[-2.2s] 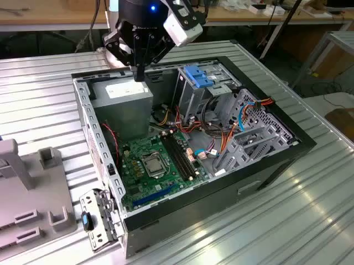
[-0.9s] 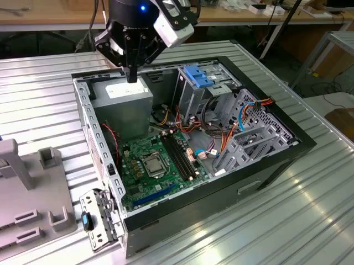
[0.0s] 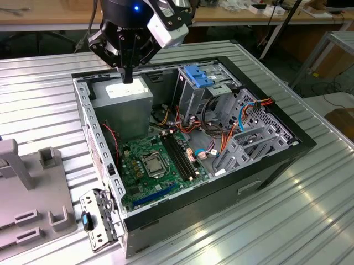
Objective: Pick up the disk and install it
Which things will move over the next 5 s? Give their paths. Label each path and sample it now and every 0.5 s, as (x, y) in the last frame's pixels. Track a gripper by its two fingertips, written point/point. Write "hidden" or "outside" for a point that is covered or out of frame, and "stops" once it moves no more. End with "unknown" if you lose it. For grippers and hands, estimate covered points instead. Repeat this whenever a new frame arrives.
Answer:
gripper: (129, 82)/(129, 82) (126, 82)/(126, 82) (122, 83)/(122, 83) (119, 83)/(118, 83) (115, 84)/(115, 84) (111, 85)/(111, 85) (108, 85)/(108, 85) (104, 86)/(104, 86) (99, 87)/(98, 87) (94, 87)/(94, 87) (89, 88)/(88, 88)

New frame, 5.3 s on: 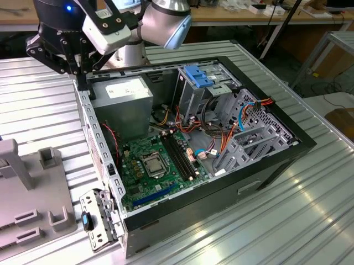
gripper: (86, 89)/(86, 89) (81, 90)/(81, 90) (76, 90)/(76, 90) (65, 92)/(65, 92) (57, 94)/(57, 94) (49, 95)/(49, 95) (36, 97)/(36, 97) (28, 97)/(27, 97) (16, 97)/(16, 97) (3, 98)/(2, 98) outside

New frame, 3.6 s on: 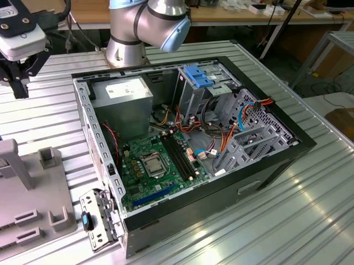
gripper: (26, 97)/(26, 97) (14, 97)/(14, 97) (0, 98)/(0, 98) outside outside outside outside outside outside outside outside

